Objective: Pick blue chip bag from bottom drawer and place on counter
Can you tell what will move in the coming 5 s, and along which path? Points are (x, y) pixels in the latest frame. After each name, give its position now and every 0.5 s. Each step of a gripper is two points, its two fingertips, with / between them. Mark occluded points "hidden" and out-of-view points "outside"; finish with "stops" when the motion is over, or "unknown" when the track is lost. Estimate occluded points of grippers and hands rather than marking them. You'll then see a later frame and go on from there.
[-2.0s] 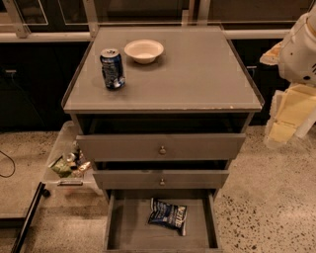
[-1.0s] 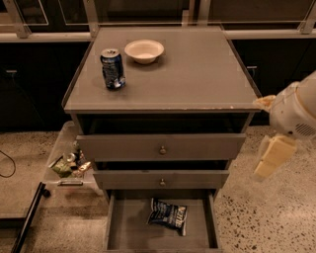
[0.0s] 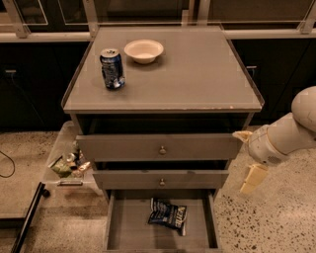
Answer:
robot gripper: (233, 134)/(241, 193) (229, 141)/(235, 198) (218, 156)/(222, 211) (207, 169)/(211, 224) (201, 177)/(203, 229) (197, 182)/(197, 231) (194, 186)/(191, 231) (193, 189)/(188, 232) (193, 189)/(188, 232) (190, 190)/(183, 232) (185, 193)/(177, 234)

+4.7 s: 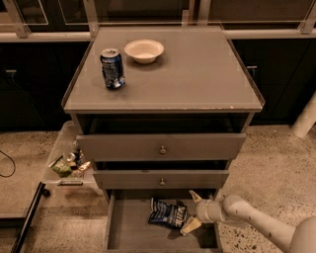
blue chip bag: (168, 216) (168, 216) (168, 216) (168, 216) (165, 217) (165, 217) (165, 215) (169, 214) (174, 214) (179, 209) (183, 204)
robot gripper: (190, 191)/(181, 233) (183, 195)/(174, 235) (178, 198)/(170, 234) (176, 201)/(167, 233) (171, 207)/(166, 226) (171, 208)/(167, 222) (171, 208)/(168, 219) (175, 207)/(173, 220) (178, 206)/(177, 220) (183, 200)/(183, 215) (189, 194)/(189, 210)

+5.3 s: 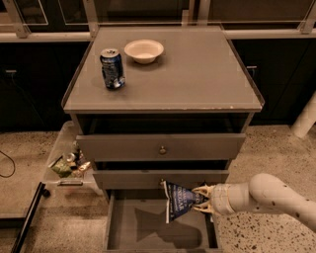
blue chip bag: (187, 201) (195, 189) (203, 178) (219, 159) (228, 144) (230, 126) (226, 103) (211, 85) (197, 68) (194, 71) (192, 75)
robot gripper: (192, 190)/(193, 207) (201, 178)/(201, 196) (209, 166)/(209, 185) (226, 145)/(228, 167) (236, 129)/(237, 153) (239, 109)/(239, 132) (236, 84)/(235, 107) (221, 68)/(218, 89) (207, 52)/(202, 71) (206, 58)/(200, 75) (205, 63)/(197, 80)

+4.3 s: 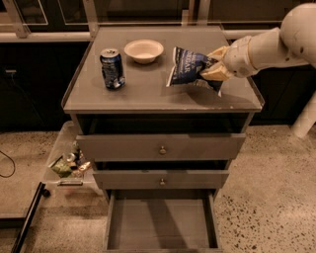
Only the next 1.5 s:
blue chip bag: (195, 70) (193, 74) (192, 76) (192, 77)
robot gripper: (207, 56)/(200, 74) (205, 61)/(198, 78) (205, 64)/(196, 84) (204, 64)/(194, 91)

